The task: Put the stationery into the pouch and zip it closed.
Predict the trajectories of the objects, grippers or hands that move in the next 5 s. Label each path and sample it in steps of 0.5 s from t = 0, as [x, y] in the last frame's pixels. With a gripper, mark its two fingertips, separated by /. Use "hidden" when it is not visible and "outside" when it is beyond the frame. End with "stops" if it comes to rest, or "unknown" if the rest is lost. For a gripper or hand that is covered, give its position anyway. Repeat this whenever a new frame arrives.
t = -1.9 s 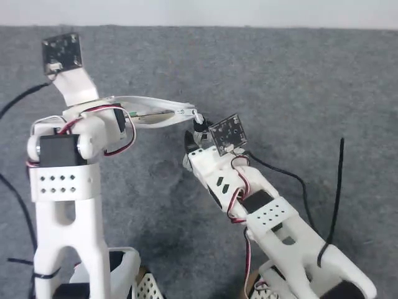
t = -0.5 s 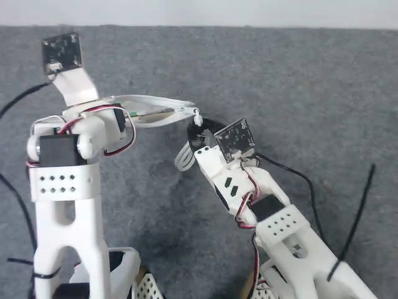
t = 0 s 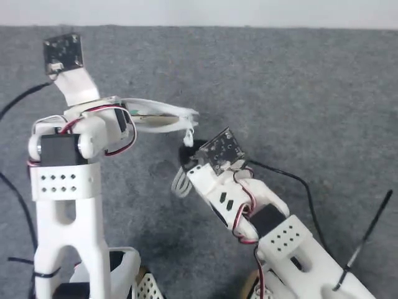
translucent mesh zipper pouch: [144, 116] [151, 116] [190, 129] [214, 133] [230, 131] [240, 129] [242, 129] [245, 131] [247, 138] [249, 145] [251, 152]
left gripper: [108, 105]/[113, 107] [132, 97]/[137, 100] [190, 119]/[195, 124] [196, 129]/[208, 139] [169, 133]/[191, 149] [158, 139]/[186, 160] [172, 149]/[199, 174] [187, 157]/[212, 183] [203, 160]/[227, 187] [220, 164]/[241, 190] [230, 165]/[249, 190]
right gripper: [183, 146]/[192, 140] [175, 184]/[183, 178] [180, 192]/[190, 182] [192, 187]/[204, 177] [209, 175]/[221, 167] [221, 166]/[233, 159] [227, 164]/[238, 155] [231, 165]/[243, 156] [235, 172]/[246, 164] [238, 180]/[249, 171] [242, 188]/[254, 180]

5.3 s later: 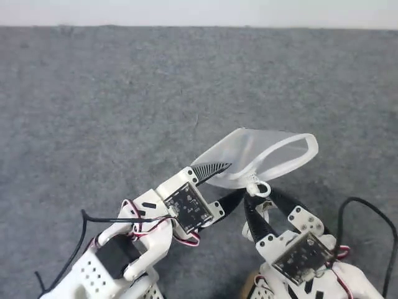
translucent mesh zipper pouch: [254, 158] [252, 156] [251, 151] [252, 150] [250, 146] [247, 143] [239, 148] [221, 149] [184, 133] [165, 127] [166, 134]
left gripper: [232, 164]/[248, 186] [243, 169]/[248, 178] [239, 162]/[244, 170] [239, 161]/[244, 169] [236, 158]/[241, 167] [230, 155]/[235, 163] [216, 160]/[220, 167] [194, 156]/[199, 162] [159, 141]/[169, 145] [140, 134]/[159, 138] [138, 132]/[168, 138]
right gripper: [246, 195]/[257, 186] [240, 199]/[252, 190] [259, 165]/[271, 158] [269, 155]/[282, 148] [285, 142]/[299, 135] [289, 136]/[303, 129] [294, 132]/[309, 125] [296, 130]/[311, 124] [289, 133]/[318, 126] [282, 135]/[320, 128] [278, 137]/[315, 128]

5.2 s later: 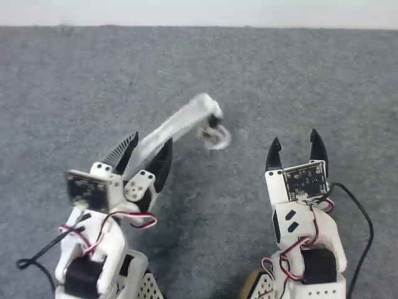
translucent mesh zipper pouch: [167, 137] [181, 177] [196, 216] [199, 224] stops
left gripper: [137, 131]/[172, 138] [132, 135]/[169, 139] [127, 138]/[165, 139] [110, 130]/[140, 126] [106, 124]/[121, 121] [118, 134]/[128, 132] [129, 147]/[138, 146] [135, 160]/[144, 159] [137, 173]/[146, 172] [139, 184]/[147, 183] [139, 188]/[148, 188]
right gripper: [277, 137]/[313, 128] [277, 137]/[308, 129] [277, 137]/[303, 130] [276, 137]/[290, 133] [273, 140]/[281, 139] [269, 153]/[274, 152] [267, 164]/[273, 164] [266, 184]/[272, 183] [264, 197]/[270, 195] [262, 202]/[268, 200] [262, 203]/[268, 201]

